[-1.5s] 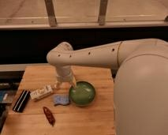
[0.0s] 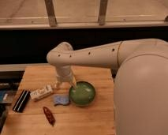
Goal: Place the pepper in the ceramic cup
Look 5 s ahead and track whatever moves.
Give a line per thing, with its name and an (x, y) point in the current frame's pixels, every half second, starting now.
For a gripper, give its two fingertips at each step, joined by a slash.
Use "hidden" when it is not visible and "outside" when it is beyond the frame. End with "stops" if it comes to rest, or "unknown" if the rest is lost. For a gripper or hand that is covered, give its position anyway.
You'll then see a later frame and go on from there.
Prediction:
dark red pepper: (49, 116) (49, 116) (49, 116) (49, 116) (49, 116) (49, 116) (49, 116) (49, 116) (49, 116) (49, 116) (46, 118)
robot's right gripper: (59, 89)/(75, 87) (58, 88)/(75, 86) (52, 98)/(68, 94) (39, 105)/(57, 100) (35, 106)/(52, 101) (34, 110)/(51, 104) (36, 114)/(53, 108) (38, 116)/(54, 110) (38, 116)/(54, 111) (37, 117)/(53, 112) (42, 116)/(47, 114)

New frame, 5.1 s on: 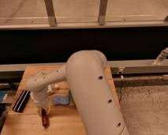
dark red pepper: (45, 118) (45, 115) (46, 108) (51, 93) (54, 82) (55, 78) (56, 73) (58, 67) (62, 64) (65, 60) (67, 58)
robot's right gripper: (43, 116)/(46, 115) (43, 114)/(44, 113) (45, 105)/(47, 105) (50, 89)/(51, 89) (54, 74)/(55, 73) (55, 68)/(56, 67) (55, 68)/(56, 67) (58, 59)/(60, 59) (67, 54)/(68, 53) (69, 53)/(70, 53) (67, 54)/(68, 54)

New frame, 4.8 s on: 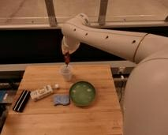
dark red pepper: (67, 58) (68, 58) (68, 59) (69, 60) (69, 62) (68, 63) (67, 65) (67, 66) (67, 67) (67, 69) (67, 72)
robot's right gripper: (67, 53)/(68, 53) (67, 54)/(68, 54) (67, 54)/(69, 54) (69, 55)/(70, 55) (68, 57)/(69, 57) (67, 59)/(68, 58) (67, 60)/(68, 60) (66, 61)/(67, 61) (62, 63)/(71, 61) (60, 63)/(72, 62) (59, 64)/(72, 62)

